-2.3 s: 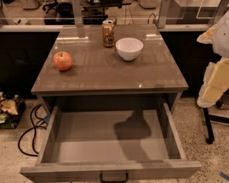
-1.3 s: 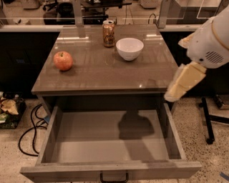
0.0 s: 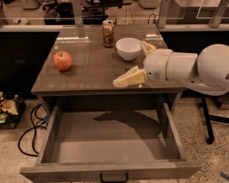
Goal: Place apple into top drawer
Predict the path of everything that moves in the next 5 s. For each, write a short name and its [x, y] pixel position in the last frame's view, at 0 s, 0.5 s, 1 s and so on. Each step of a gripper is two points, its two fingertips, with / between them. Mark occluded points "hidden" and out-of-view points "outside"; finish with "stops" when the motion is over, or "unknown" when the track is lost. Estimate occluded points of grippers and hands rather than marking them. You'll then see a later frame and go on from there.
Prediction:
red apple: [63, 61] [63, 61] [63, 61] [63, 61] [63, 61] [63, 61] [63, 61] [63, 61] [63, 61] [59, 63] [57, 63]
robot gripper: [115, 83]/[141, 42] [107, 82]/[133, 41] [100, 81]/[125, 40] [85, 78]/[108, 41] [71, 78]/[93, 42] [62, 77]/[83, 43] [57, 76]/[77, 45] [53, 75]/[74, 47] [50, 74]/[69, 51] [51, 70]/[63, 54] [50, 69]/[60, 55]

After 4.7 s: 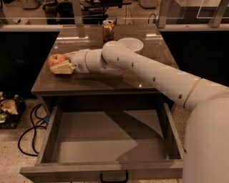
red apple: [57, 63] [56, 63] [55, 63] [55, 64] [56, 65] [64, 83] [76, 102] [93, 109] [98, 112] [97, 118] [92, 123]
robot gripper: [51, 69]/[61, 55] [50, 69]/[60, 55] [49, 69]/[59, 55] [49, 70]/[59, 55] [51, 74]/[60, 55] [57, 93]/[67, 71] [68, 113]/[79, 89] [87, 121]/[96, 98] [93, 123]/[101, 101] [92, 129]/[99, 107] [88, 133]/[94, 112]

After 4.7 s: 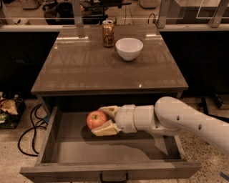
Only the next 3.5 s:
red apple: [97, 120] [90, 124] [84, 128] [83, 130] [82, 132] stops
robot gripper: [92, 131]/[98, 109] [86, 134]/[92, 113] [81, 137]/[85, 118] [80, 139]/[84, 119] [79, 141]/[84, 121] [78, 143]/[83, 122] [78, 146]/[85, 120] [77, 148]/[86, 118]

